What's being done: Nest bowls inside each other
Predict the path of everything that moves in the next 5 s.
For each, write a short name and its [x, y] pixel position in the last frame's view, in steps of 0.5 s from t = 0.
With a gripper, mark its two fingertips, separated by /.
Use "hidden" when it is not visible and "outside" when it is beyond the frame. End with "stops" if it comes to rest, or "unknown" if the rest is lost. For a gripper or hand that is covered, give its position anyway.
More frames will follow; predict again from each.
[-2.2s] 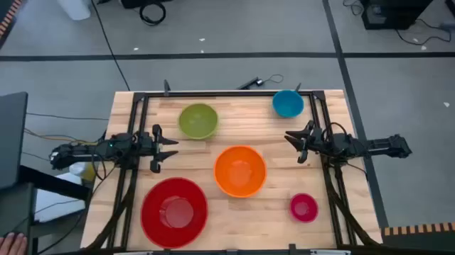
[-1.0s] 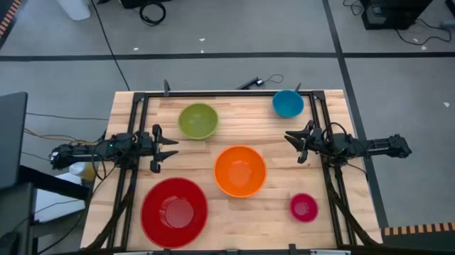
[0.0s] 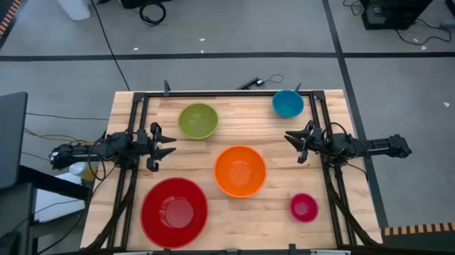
robot's left gripper: [176, 141]/[176, 149] [178, 144]/[177, 151] [175, 132]/[176, 138] [178, 136]/[179, 142] [176, 156]/[175, 163] [180, 168]/[180, 176] [185, 149]/[187, 157] [185, 143]/[187, 152] [188, 135]/[190, 144] [188, 135]/[190, 144] [189, 132]/[192, 140]
robot's right gripper: [284, 135]/[285, 132] [297, 115]/[297, 114] [268, 134]/[269, 131] [241, 131]/[244, 125] [237, 136]/[240, 130] [229, 141]/[231, 135] [209, 156]/[210, 149] [212, 165]/[212, 158] [217, 154]/[218, 148] [202, 166]/[202, 160] [192, 182]/[193, 172]

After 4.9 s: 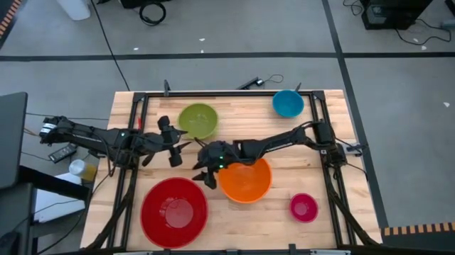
red bowl: [174, 212] [180, 211] [194, 209] [207, 194] [220, 177] [233, 161] [239, 157] stops
orange bowl: [245, 176] [245, 176] [245, 176] [258, 171] [274, 167] [290, 162] [296, 162] [298, 159] [300, 157] [301, 152] [286, 125]
robot's right gripper: [192, 180]/[193, 170] [192, 190]/[192, 178] [194, 181]/[194, 179] [205, 161]/[205, 161] [227, 154]/[227, 153] [243, 137]/[244, 136] [256, 130]/[258, 125] [284, 163]/[286, 157] [281, 183]/[284, 175] [291, 173]/[292, 172] [282, 148]/[282, 148]

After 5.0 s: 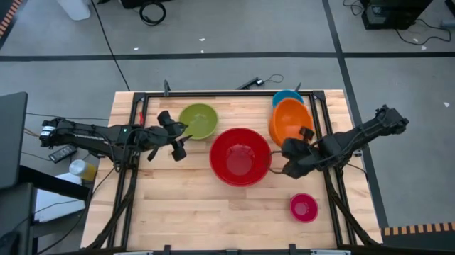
red bowl: [240, 157] [242, 153] [245, 148] stops
orange bowl: [291, 125] [255, 134] [242, 147] [246, 149] stops
green bowl: [198, 121] [198, 121] [198, 121] [198, 121] [197, 121] [191, 119] [205, 120] [209, 122] [210, 120] [210, 117] [212, 117]
robot's left gripper: [188, 126]/[192, 135] [185, 118]/[189, 126] [185, 121]/[190, 128] [195, 128]/[198, 136] [196, 131]/[198, 138] [197, 134]/[197, 137] [208, 137]/[208, 138] [212, 136]/[212, 136] stops
robot's right gripper: [284, 149]/[284, 149] [243, 164]/[243, 164] [248, 173]/[248, 168] [259, 153]/[261, 145] [270, 148]/[273, 141] [269, 149]/[272, 141] [242, 125]/[246, 120] [229, 116]/[234, 109] [231, 114]/[236, 105] [229, 110]/[235, 101] [226, 111]/[231, 105]

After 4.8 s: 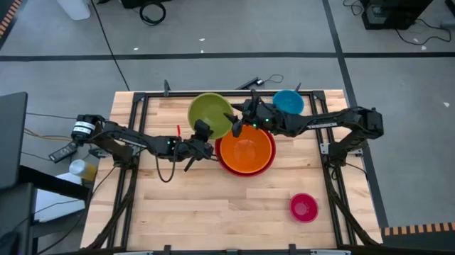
green bowl: [211, 115] [213, 118] [242, 95] [239, 114] [237, 127] [240, 126] [248, 117] [242, 132] [244, 133] [246, 138] [247, 148]
robot's left gripper: [212, 132]/[212, 133] [216, 132]/[216, 133] [216, 122]/[219, 131] [211, 115]/[217, 125] [215, 132]/[219, 145] [215, 128]/[217, 133] [216, 134]/[218, 143] [216, 143]/[215, 148] [222, 146]/[220, 150] [231, 143]/[229, 147] [231, 156]/[229, 159]
robot's right gripper: [225, 112]/[231, 104] [232, 106]/[232, 105] [255, 89]/[256, 89] [255, 100]/[256, 99] [250, 120]/[250, 120] [259, 111]/[260, 110] [269, 102]/[270, 102] [254, 112]/[254, 112] [247, 116]/[248, 115] [254, 118]/[254, 118] [253, 134]/[254, 133]

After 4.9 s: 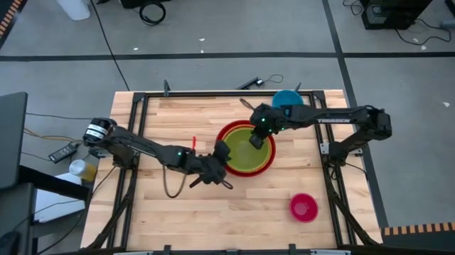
blue bowl: [288, 103] [288, 103] [288, 103] [288, 103] [288, 103] [288, 102] [290, 102] [295, 105] [290, 114] [265, 130] [250, 147]
robot's left gripper: [231, 157]/[229, 160] [231, 148]/[230, 152] [229, 151]/[228, 157] [219, 133]/[220, 141] [216, 139]/[217, 145] [214, 137]/[216, 143] [217, 135]/[218, 141] [216, 130]/[218, 137] [218, 122]/[220, 128] [217, 118]/[220, 125] [215, 117]/[218, 123]
robot's right gripper: [252, 133]/[252, 133] [255, 132]/[257, 128] [256, 135]/[259, 129] [277, 122]/[280, 117] [280, 115]/[284, 111] [282, 117]/[285, 113] [280, 113]/[283, 108] [279, 115]/[282, 113] [285, 124]/[285, 124] [255, 151]/[255, 150] [252, 164]/[253, 158]

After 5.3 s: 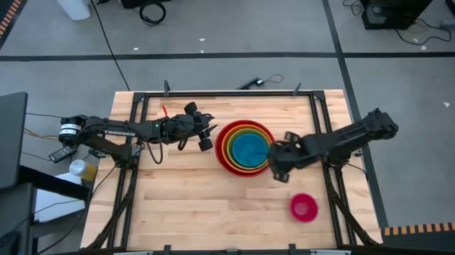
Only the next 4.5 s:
pink bowl: [304, 208] [304, 208] [304, 210] [281, 186] [259, 161] [249, 149] stops
robot's left gripper: [214, 118]/[217, 124] [213, 120]/[215, 126] [212, 117]/[215, 124] [212, 118]/[215, 124] [212, 117]/[215, 124] [212, 117]/[215, 124] [204, 125]/[207, 131] [181, 133]/[183, 139] [169, 129]/[171, 135] [171, 131]/[173, 136]
robot's right gripper: [274, 162]/[276, 153] [303, 196]/[304, 188] [301, 201]/[301, 197] [268, 167]/[268, 167] [255, 138]/[255, 138] [253, 141]/[256, 135] [264, 136]/[267, 129] [279, 144]/[279, 137] [282, 143]/[282, 138] [284, 144]/[283, 139]

